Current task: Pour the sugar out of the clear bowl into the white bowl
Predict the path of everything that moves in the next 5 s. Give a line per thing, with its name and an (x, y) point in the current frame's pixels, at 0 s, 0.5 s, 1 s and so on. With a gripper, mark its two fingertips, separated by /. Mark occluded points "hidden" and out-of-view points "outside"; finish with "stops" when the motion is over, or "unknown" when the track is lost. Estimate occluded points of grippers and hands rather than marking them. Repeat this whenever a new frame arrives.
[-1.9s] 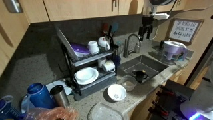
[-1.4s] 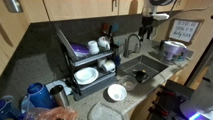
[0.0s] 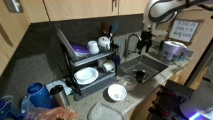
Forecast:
gripper: (146, 52)/(140, 54) (145, 54)/(139, 56) (138, 60)/(135, 64) (134, 65)/(134, 70) (135, 67)/(137, 72) (136, 67)/(138, 73) (139, 69)/(138, 75) (142, 71)/(139, 76) (137, 71)/(136, 77) (131, 73)/(133, 78) (128, 75)/(132, 78)

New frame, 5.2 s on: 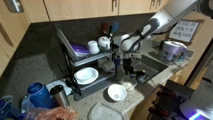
clear plastic bowl: (129, 83) (129, 83) (129, 83) (129, 83) (129, 84) (130, 83) (131, 80) (132, 76) (128, 75) (123, 76) (117, 78)
gripper: (127, 75)/(132, 78) (126, 77)/(131, 80) (124, 74)/(129, 78) (125, 74)/(129, 79) (126, 77)/(129, 80) (128, 79)/(128, 80) (130, 77)/(130, 77) (132, 69)/(132, 70) (130, 67)/(130, 68) (124, 70)/(124, 70) (118, 71)/(118, 72)

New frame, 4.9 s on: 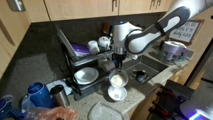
clear plastic bowl: (118, 78) (113, 78) (109, 76) (107, 70) (108, 69) (108, 69) (106, 71) (108, 75) (109, 77) (111, 78) (112, 80)
gripper: (119, 71)/(119, 72) (114, 70)/(114, 71) (110, 68)/(110, 69) (109, 63)/(109, 64) (110, 62)/(110, 63) (110, 62)/(110, 63) (109, 64)/(108, 65) (112, 67)/(111, 68) (112, 69)/(112, 70) (114, 71)/(114, 72) (116, 73)/(116, 74)

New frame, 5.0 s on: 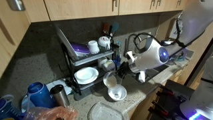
gripper: (116, 73)/(116, 74) (116, 73)/(115, 74) (114, 71)/(114, 72) (117, 72)/(116, 73) (119, 72)/(119, 73) (121, 71)/(120, 72) (120, 72)/(119, 73) stops

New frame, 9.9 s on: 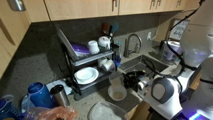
clear plastic bowl: (116, 80) (116, 80) (115, 80) (115, 80) (115, 80) (114, 79) (114, 78) (114, 77) (114, 76) (113, 75) (113, 74)
gripper: (123, 74)/(122, 75) (122, 74)/(122, 75) (122, 74)/(121, 75) (121, 74)/(121, 75) (121, 74)/(121, 75) (121, 73)/(120, 74) (121, 72)/(120, 73) (121, 72)/(120, 72) (121, 71)/(120, 72) stops

